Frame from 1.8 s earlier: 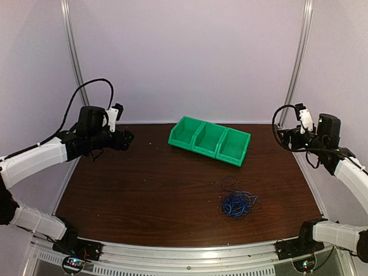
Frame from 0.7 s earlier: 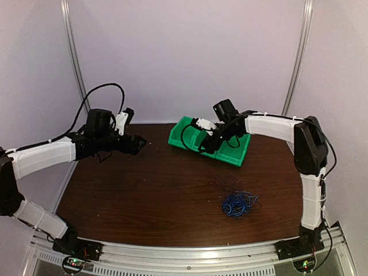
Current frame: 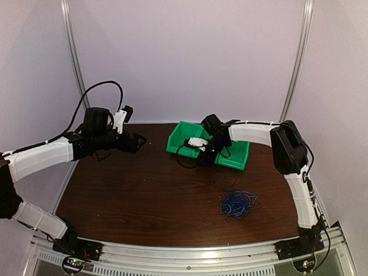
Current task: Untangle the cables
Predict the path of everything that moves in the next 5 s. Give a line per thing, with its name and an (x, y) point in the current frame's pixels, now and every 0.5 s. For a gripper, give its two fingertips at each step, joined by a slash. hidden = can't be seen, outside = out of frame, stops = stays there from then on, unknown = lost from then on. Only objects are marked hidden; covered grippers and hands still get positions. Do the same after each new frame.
green three-compartment bin: (208, 145) (206, 151) stops
dark blue cable: (235, 198) (235, 198) (235, 198) (235, 198) (235, 198) (232, 183) (233, 165) (243, 129) (258, 106) (264, 98) (267, 91)
dark blue cable: (237, 204) (237, 204) (237, 204) (237, 204) (237, 204) (235, 199) (234, 193) (231, 185) (225, 190) (217, 197) (203, 196)
light blue cable: (237, 205) (237, 205) (237, 205) (237, 205) (237, 205) (237, 204) (235, 198) (233, 191) (230, 190) (222, 193) (206, 193)
thin black cable: (242, 205) (242, 205) (242, 205) (242, 205) (242, 205) (240, 204) (237, 198) (232, 193) (226, 196) (217, 201) (203, 199)
robot's left gripper: (129, 134)/(146, 141) (129, 134)/(146, 140) (155, 145)/(166, 156) (166, 159)/(177, 167) (173, 160)/(184, 167) (207, 163)/(219, 174) (234, 163)/(241, 169) (229, 176)/(236, 180) (223, 186)/(227, 189) (212, 194)/(214, 195) (203, 194)/(206, 195)
robot's right gripper: (198, 165)/(201, 158) (196, 164)/(200, 151) (229, 170)/(230, 162) (230, 180)/(231, 172) (229, 177)/(229, 176) (227, 145)/(227, 145) (232, 127)/(232, 127) (259, 56)/(259, 56) (289, 16)/(289, 16) (297, 21)/(297, 21) outside

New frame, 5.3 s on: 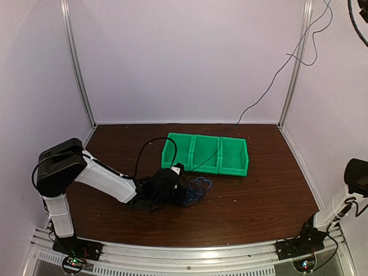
dark blue cable: (271, 83) (301, 78) (293, 86) (266, 94) (266, 86) (251, 102) (241, 127) (238, 140) (234, 151) (232, 156) (233, 157)
dark blue cable: (193, 193) (170, 191) stops
light blue cable: (195, 190) (170, 190) (169, 190) stops
thin black cable: (194, 196) (171, 194) stops
robot's left gripper: (183, 191)/(186, 192) (157, 194)/(163, 195) (154, 194)/(169, 197) (152, 179)/(172, 182) (149, 181)/(168, 184) (148, 182)/(168, 184) (146, 185)/(165, 187) (144, 188)/(163, 190) (143, 189)/(162, 191) (143, 187)/(162, 189) (137, 168)/(157, 170)
robot's right gripper: outside outside (308, 31)/(308, 31) (285, 35)/(285, 35) (287, 13)/(287, 13) (270, 39)/(270, 39) (258, 86)/(258, 86) (254, 104)/(254, 104) (242, 132)/(242, 132) (233, 143)/(233, 143) (236, 138)/(244, 132)

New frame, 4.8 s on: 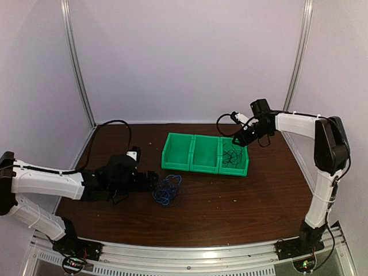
dark blue cable: (168, 191) (168, 191) (168, 191) (169, 190) (169, 184) (170, 175) (176, 147) (204, 107) (230, 91) (253, 88) (255, 102)
thin black cable: (172, 195) (172, 195) (172, 195) (172, 195) (171, 192) (171, 191) (172, 190) (170, 190) (167, 191) stops
robot's left gripper: (138, 175)/(158, 177) (144, 169)/(161, 170) (147, 171)/(162, 172) (144, 173)/(157, 174) (150, 157)/(160, 166) (176, 157)/(183, 163) (174, 172)/(179, 174) (169, 180)/(175, 181) (163, 181)/(170, 181) (150, 184)/(156, 184) (168, 169)/(179, 174)
robot's right gripper: (233, 142)/(240, 138) (215, 142)/(218, 137) (185, 187)/(187, 182) (182, 186)/(182, 186) (181, 162)/(181, 162) (176, 145)/(176, 145) (181, 99)/(181, 99) (230, 43)/(230, 43) (269, 19)/(269, 19) (305, 5)/(305, 5) (296, 34)/(296, 34)

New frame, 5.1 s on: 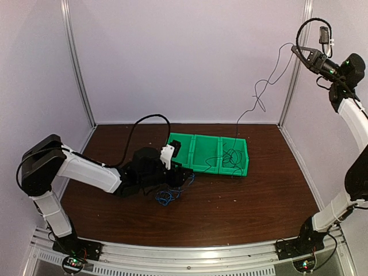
dark blue cable: (254, 107) (255, 121) (255, 116) (259, 97) (275, 84) (289, 75) (284, 94) (259, 98) (248, 113) (237, 137) (234, 147)
light blue cable: (171, 192) (169, 193) (163, 195) (154, 198) (149, 199) (147, 199) stops
thin black cable: (164, 192) (164, 193) (159, 195) (150, 198) (147, 199) stops
robot's left gripper: (181, 166)/(193, 172) (186, 182)/(194, 189) (179, 187)/(181, 188) (162, 192)/(163, 192) (157, 190)/(158, 191) (157, 190)/(157, 190) (153, 189)/(167, 194) (151, 178)/(166, 183) (148, 178)/(163, 182) (144, 180)/(159, 184) (144, 181)/(158, 185)
robot's right gripper: (292, 48)/(292, 48) (287, 76)/(287, 76) (292, 64)/(292, 64) (317, 35)/(317, 35) (320, 30)/(320, 30) (333, 9)/(333, 9) (308, 36)/(308, 36) (281, 40)/(281, 40) (265, 64)/(265, 64) (250, 97)/(250, 97) (243, 121)/(243, 121)

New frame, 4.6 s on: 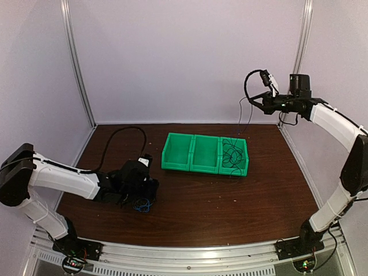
dark blue cable: (236, 140) (234, 148) (232, 154) (232, 157) stops
robot's left gripper: (144, 180)/(159, 184) (144, 181)/(158, 185) (142, 183)/(157, 187) (142, 183)/(157, 187) (141, 180)/(156, 184) (141, 180)/(156, 184) (140, 180)/(155, 184) (139, 182)/(154, 185) (137, 183)/(152, 187) stops
robot's right gripper: (249, 100)/(249, 100) (240, 125)/(240, 125) (233, 144)/(233, 144) (234, 148)/(234, 148) (239, 142)/(244, 138) (234, 172)/(237, 165) (229, 171)/(230, 168) (229, 164)/(230, 161) (231, 167)/(232, 160) (231, 170)/(231, 168) (232, 157)/(232, 157)

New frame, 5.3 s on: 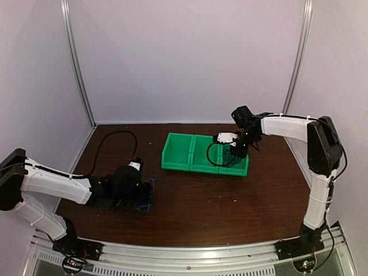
light blue cable: (145, 200) (145, 200) (145, 200) (151, 205) stops
robot's left gripper: (137, 184)/(152, 187) (123, 172)/(142, 173) (137, 190)/(146, 190) (150, 195)/(155, 196) (150, 195)/(156, 196) stops
robot's right gripper: (232, 153)/(232, 153) (231, 150)/(234, 142) (192, 156)/(194, 151) (165, 188)/(167, 184) (162, 191)/(164, 187) (164, 189)/(166, 186) (164, 189)/(165, 188) (166, 194)/(166, 194) (165, 160)/(165, 160) (174, 193)/(176, 189) (166, 199)/(170, 195)

